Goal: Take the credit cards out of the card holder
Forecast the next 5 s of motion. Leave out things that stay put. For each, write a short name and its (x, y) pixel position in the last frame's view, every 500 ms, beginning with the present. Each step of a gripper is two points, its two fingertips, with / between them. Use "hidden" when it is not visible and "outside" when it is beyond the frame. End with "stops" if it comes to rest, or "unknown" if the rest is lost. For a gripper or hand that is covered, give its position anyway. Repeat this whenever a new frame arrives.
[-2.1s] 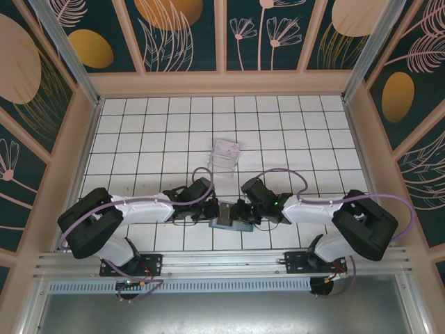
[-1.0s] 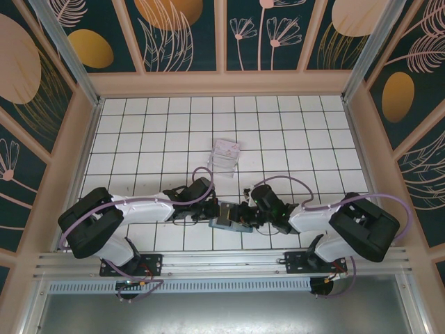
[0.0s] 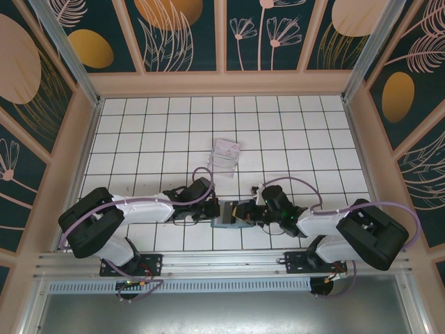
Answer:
black credit card: (229, 212) (232, 205) (235, 198) (237, 187) (233, 169) (229, 157) (222, 155) (223, 161) (222, 164) stops
robot's right gripper: (233, 213)/(235, 214) (236, 214)/(236, 214) (243, 211)/(243, 211) (241, 190)/(242, 190) (238, 170)/(238, 170) (235, 158)/(235, 157) (226, 155)/(226, 154) (227, 162)/(227, 161) (227, 157)/(228, 154) (226, 144)/(230, 140) (230, 166)/(235, 165)

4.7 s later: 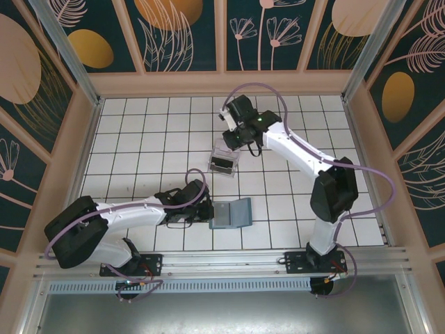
robot's left gripper: (211, 214)/(212, 214) (208, 209)/(210, 209) (196, 207)/(197, 207) (187, 207)/(188, 206) (186, 208)/(188, 207) (189, 207)/(190, 207) (199, 207)/(201, 207) (207, 202)/(209, 202) (213, 207)/(214, 207) (220, 210)/(221, 210) (232, 207)/(233, 207)
robot's right gripper: (229, 141)/(233, 139) (230, 177)/(235, 176) (221, 200)/(227, 199) (216, 215)/(224, 212) (218, 217)/(224, 214) (221, 215)/(221, 215) (221, 213)/(221, 213) (223, 210)/(224, 210) (223, 212)/(224, 212) (224, 213)/(226, 213) (237, 197)/(242, 197)

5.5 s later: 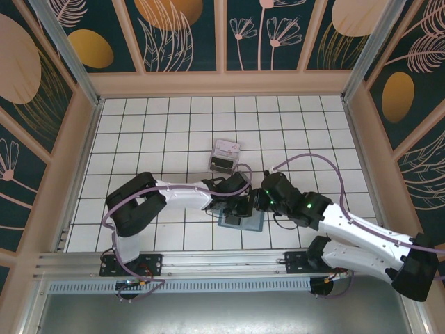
robot's left gripper: (249, 213)/(250, 213) (242, 207)/(243, 207) (220, 211)/(221, 211) stops
robot's right gripper: (252, 196)/(258, 197) (248, 199)/(253, 200) (236, 208)/(242, 209) (236, 212)/(241, 213) (235, 212)/(241, 213) (234, 213)/(240, 214) (233, 212)/(237, 214) (230, 213)/(234, 215) (232, 210)/(235, 211) (239, 213)/(239, 213) (242, 213)/(244, 214)

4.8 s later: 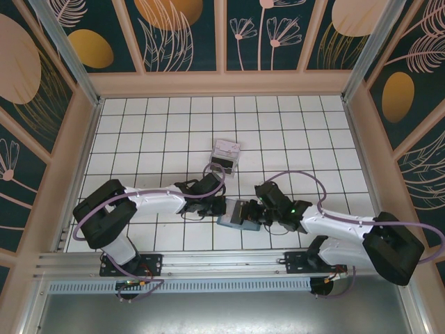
blue card holder: (240, 214) (240, 215) (239, 216) (234, 215) (225, 215) stops
black credit card: (238, 212) (239, 212) (238, 212) (231, 212) (221, 212) (224, 202) (231, 179) (228, 165) (224, 161) (228, 162) (229, 166)
robot's left gripper: (222, 211)/(223, 211) (223, 210)/(224, 210) (227, 207)/(229, 207) (225, 214)/(227, 214) (212, 217)/(214, 217) (212, 217)/(213, 217) (205, 212)/(207, 212) (202, 213)/(204, 213) stops
robot's right gripper: (242, 213)/(243, 214) (243, 213)/(244, 214) (243, 213)/(243, 213) (236, 212)/(237, 212) (223, 212)/(223, 212) (232, 207)/(232, 207) (237, 178)/(237, 178) (232, 163)/(232, 163) (226, 158)/(226, 158) (233, 161)/(233, 161) (234, 165)/(235, 161)

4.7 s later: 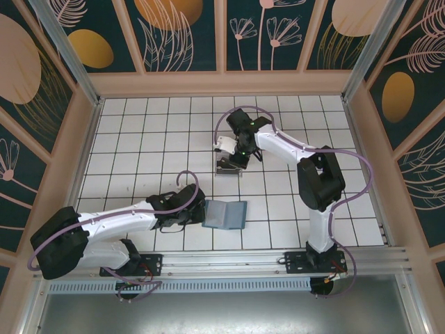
blue card holder: (225, 215) (225, 215) (225, 215) (225, 215) (225, 215) (228, 215) (232, 216) stops
robot's left gripper: (201, 214)/(202, 214) (200, 214)/(202, 214) (202, 209)/(204, 209) (204, 210)/(206, 210) (211, 210)/(214, 210) (214, 213)/(217, 213) (224, 214)/(227, 214) (239, 210)/(241, 211) (231, 207)/(233, 207) (203, 210)/(205, 209) (198, 212)/(200, 212)
robot's right gripper: (234, 163)/(235, 162) (234, 164)/(236, 160) (228, 157)/(233, 153) (223, 185)/(229, 184) (237, 196)/(243, 195) (243, 198)/(249, 198) (243, 203)/(249, 204) (249, 202)/(256, 203) (244, 206)/(250, 207) (220, 209)/(228, 209) (218, 214)/(227, 212)

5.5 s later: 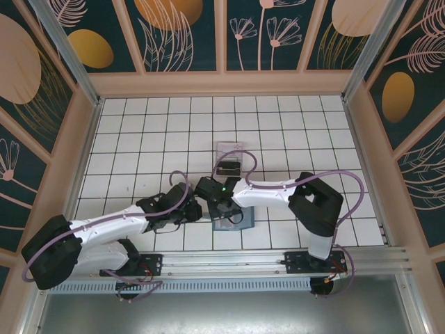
blue card holder: (233, 216) (238, 218) (243, 219) (243, 219) (243, 219) stops
robot's left gripper: (198, 212)/(200, 212) (215, 207)/(216, 207) (226, 214)/(228, 214) (233, 213)/(235, 213) (248, 211)/(250, 211) (258, 218)/(260, 219) (246, 212)/(247, 212) (223, 210)/(225, 210) (225, 211)/(227, 211) stops
robot's right gripper: (222, 213)/(223, 212) (230, 209)/(231, 209) (235, 212)/(236, 212) (239, 211)/(243, 211) (257, 196)/(263, 198) (260, 197)/(267, 199) (251, 196)/(257, 198) (239, 210)/(245, 212) (239, 215)/(246, 217) stops

